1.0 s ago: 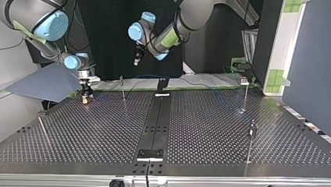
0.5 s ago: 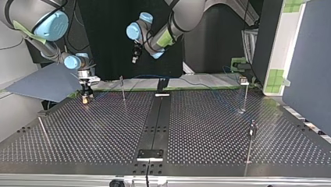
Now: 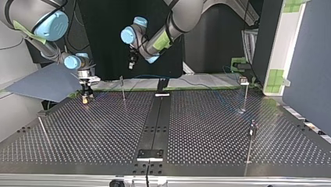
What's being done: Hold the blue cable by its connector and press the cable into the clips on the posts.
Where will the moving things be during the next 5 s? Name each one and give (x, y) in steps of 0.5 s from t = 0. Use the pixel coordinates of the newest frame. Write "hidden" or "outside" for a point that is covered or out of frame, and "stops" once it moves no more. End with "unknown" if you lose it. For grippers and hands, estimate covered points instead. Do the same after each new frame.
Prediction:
robot's left gripper: (132, 66) (125, 72) (128, 71) (125, 74) (127, 73) (126, 74) (126, 73) (122, 68) (121, 71) (125, 73) (128, 72)

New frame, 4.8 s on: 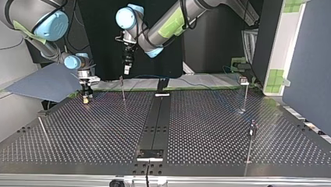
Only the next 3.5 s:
robot's left gripper: (127, 71) (129, 72) (133, 67) (140, 62) (146, 58) stops

